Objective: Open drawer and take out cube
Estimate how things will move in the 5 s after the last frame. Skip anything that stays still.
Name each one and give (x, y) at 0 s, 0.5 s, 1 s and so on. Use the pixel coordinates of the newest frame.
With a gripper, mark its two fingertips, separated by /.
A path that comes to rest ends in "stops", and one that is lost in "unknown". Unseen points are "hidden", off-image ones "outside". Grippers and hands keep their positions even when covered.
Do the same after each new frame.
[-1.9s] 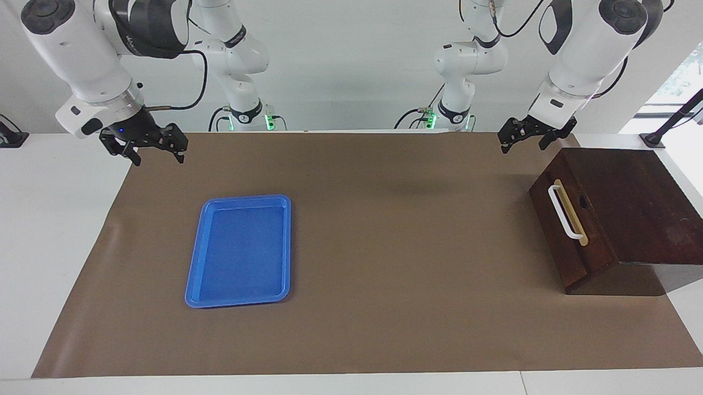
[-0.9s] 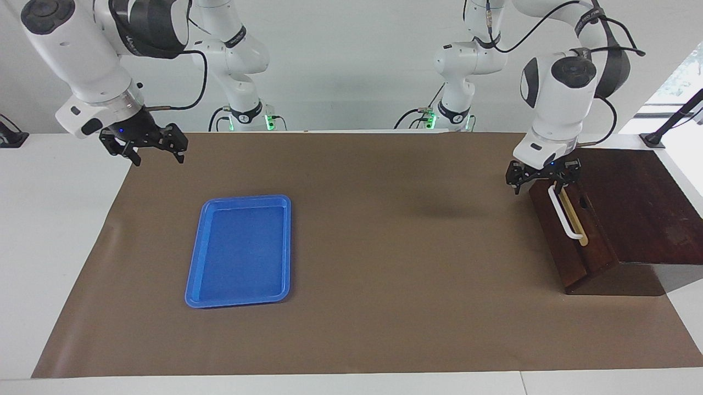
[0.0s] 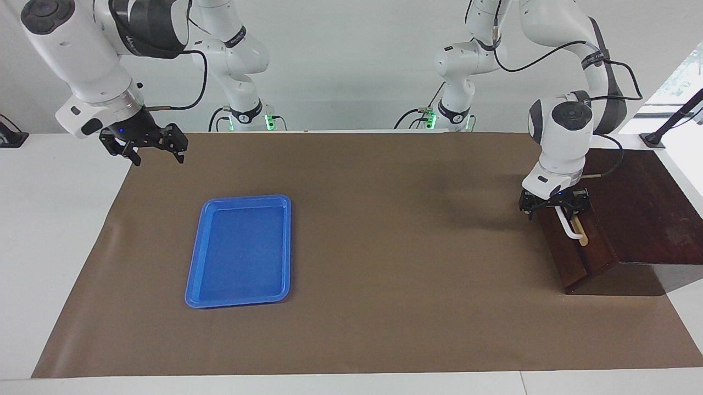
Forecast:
wooden drawer with white handle: (613, 215) (574, 215) (555, 215) stops
yellow cube: hidden (554, 192) (542, 193) (540, 193) (540, 193) (540, 193) (540, 193) (540, 194) (509, 188) (458, 183) (402, 187)
robot's left gripper: (532, 218)/(568, 217) (491, 220)/(526, 219) (463, 213)/(497, 212) (501, 189)/(535, 178) (535, 196)/(548, 172) (551, 203)/(545, 178) (551, 205)/(542, 180) (551, 203)/(545, 187) (554, 197)/(547, 181) (469, 191)/(462, 176) (403, 196)/(396, 182)
robot's right gripper: (140, 163)/(180, 160) (139, 162)/(179, 160) (139, 162)/(179, 160) (139, 163)/(179, 160) (138, 163)/(178, 160) (141, 163)/(180, 160) (177, 164)/(210, 168) (242, 177)/(266, 191) (279, 186)/(296, 206) (314, 183)/(327, 204) (338, 190)/(350, 213)

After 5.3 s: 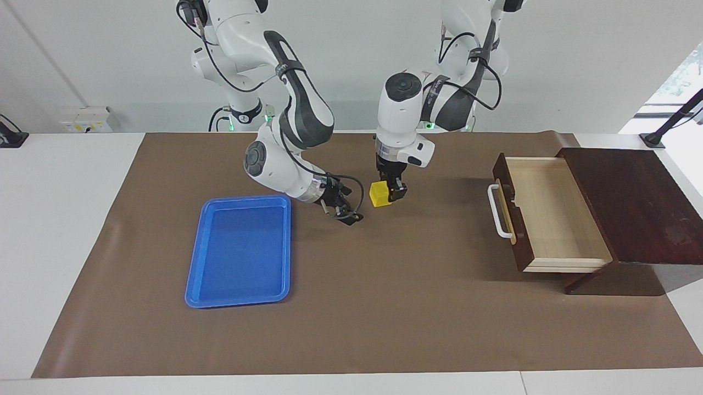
wooden drawer with white handle: (554, 215) (554, 215) (554, 215) (554, 215) (554, 215) (554, 215) (554, 215) (558, 216) (574, 216) (610, 215) (613, 215)
yellow cube: (381, 193) (374, 201) (371, 205) (370, 205) (370, 204) (371, 205) (345, 214) (298, 226) (256, 234) (244, 231) (245, 230)
robot's left gripper: (391, 201)/(384, 187) (383, 210)/(376, 196) (380, 213)/(372, 199) (380, 213)/(373, 199) (380, 212)/(373, 198) (392, 217)/(380, 196) (460, 235)/(443, 209) (514, 245)/(497, 217) (542, 247)/(529, 218) (587, 242)/(572, 214) (582, 243)/(570, 214)
robot's right gripper: (349, 194)/(360, 218) (351, 197)/(359, 223) (357, 193)/(367, 218) (362, 192)/(372, 216) (367, 202)/(372, 216) (368, 203)/(373, 217) (356, 208)/(360, 223) (284, 224)/(284, 241) (255, 231)/(254, 248) (246, 227)/(246, 242) (246, 226)/(246, 242)

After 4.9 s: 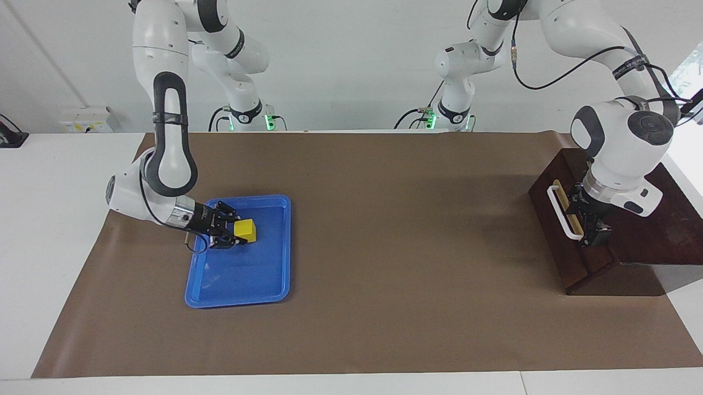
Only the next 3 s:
robot's left gripper: (584, 243)/(571, 214) (554, 214)/(558, 187) (524, 170)/(551, 154) (506, 155)/(539, 147) (503, 145)/(537, 141) (509, 139)/(544, 135) (513, 142)/(549, 139)
robot's right gripper: (246, 226)/(246, 242) (243, 221)/(242, 246) (238, 207)/(238, 232) (223, 179)/(240, 197) (193, 171)/(228, 174) (163, 160)/(203, 158) (159, 157)/(200, 155)

